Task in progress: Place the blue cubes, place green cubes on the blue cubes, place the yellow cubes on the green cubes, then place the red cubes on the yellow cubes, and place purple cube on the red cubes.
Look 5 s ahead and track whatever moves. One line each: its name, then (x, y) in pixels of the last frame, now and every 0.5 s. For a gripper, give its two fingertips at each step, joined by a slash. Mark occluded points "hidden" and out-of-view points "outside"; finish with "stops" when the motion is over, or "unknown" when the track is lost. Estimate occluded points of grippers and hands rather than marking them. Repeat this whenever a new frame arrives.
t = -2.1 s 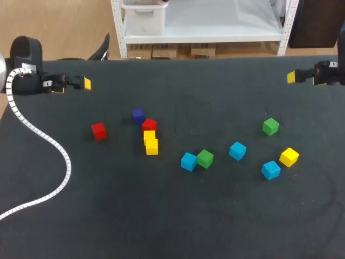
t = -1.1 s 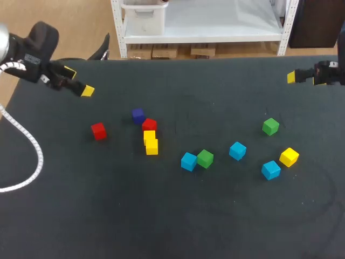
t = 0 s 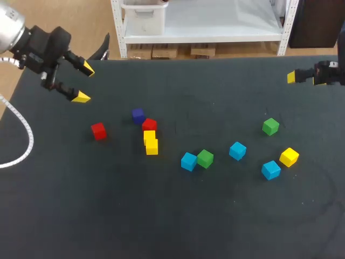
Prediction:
robot's left gripper: (92, 74)/(87, 98) (99, 73)/(94, 95) stops
robot's right gripper: (290, 80)/(315, 82) (290, 80)/(315, 82) (287, 91)/(309, 84) (303, 95)/(314, 77) (306, 100)/(299, 78) (286, 122)/(267, 100) (259, 140)/(238, 120) (255, 147)/(229, 129) (254, 153)/(227, 135) (249, 156)/(227, 142) (239, 147)/(231, 140)

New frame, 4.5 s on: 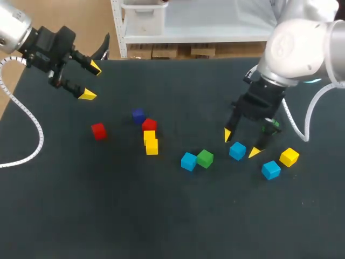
blue cube: (238, 151) (235, 146) (217, 133) (208, 130) (199, 127) (194, 126) (195, 127) (196, 128) (194, 127) stops
robot's right gripper: (249, 156)/(227, 142) (239, 147)/(231, 140) (219, 134)/(216, 127) (199, 122)/(201, 115) (193, 127)/(195, 119) (197, 130)/(197, 122) (199, 128)/(199, 120) (198, 130)/(198, 123) (195, 130)/(195, 122) stops

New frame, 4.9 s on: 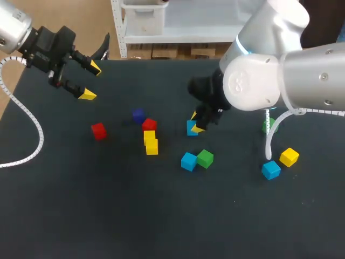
robot's right gripper: (194, 130)/(194, 123) (195, 130)/(195, 122) (195, 131)/(194, 121) (215, 133)/(214, 113) (266, 131)/(248, 111) (292, 148)/(272, 126) (293, 170)/(274, 144) (288, 174)/(269, 146) (288, 178)/(268, 151) (278, 175)/(267, 161) (276, 171)/(269, 162)

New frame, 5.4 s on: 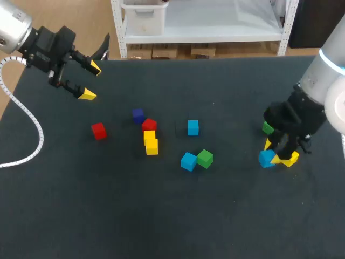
blue cube: (268, 159) (244, 146) (219, 133) (213, 130) (211, 129) stops
robot's right gripper: (273, 162)/(268, 153) (241, 145)/(239, 136) (222, 136)/(222, 128) (215, 133)/(215, 124) (214, 133)/(214, 125) (213, 132)/(213, 124) (212, 132)/(212, 124) (212, 132)/(212, 124) (213, 134)/(212, 122) (233, 138)/(230, 117) (294, 110)/(285, 90)

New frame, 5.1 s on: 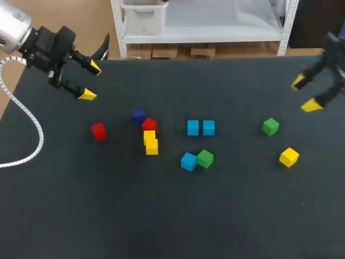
robot's left gripper: (99, 73)/(94, 96) (99, 73)/(94, 96) (99, 73)/(94, 96) (95, 73)/(89, 97) (76, 98)/(61, 125) (109, 110)/(94, 137) (158, 127)/(144, 153) (182, 144)/(167, 169) (193, 147)/(175, 170) (194, 149)/(178, 170) (188, 154)/(183, 162)
robot's right gripper: (305, 109)/(297, 89) (315, 115)/(309, 93) stops

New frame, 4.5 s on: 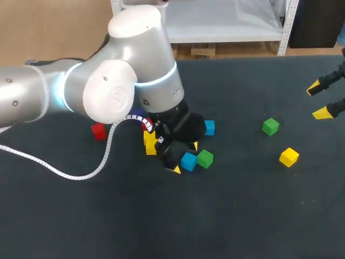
blue cube: (189, 162) (189, 159) (175, 143) (168, 132) (173, 128) (175, 126) stops
robot's left gripper: (194, 149)/(178, 170) (188, 154)/(183, 162) (168, 134)/(168, 142) (164, 129)/(165, 138) (169, 123)/(170, 131) (172, 123)/(172, 131) (174, 124)/(174, 132) (174, 124)/(174, 132) (174, 124)/(173, 132) (174, 124)/(173, 132) (170, 104)/(173, 126)

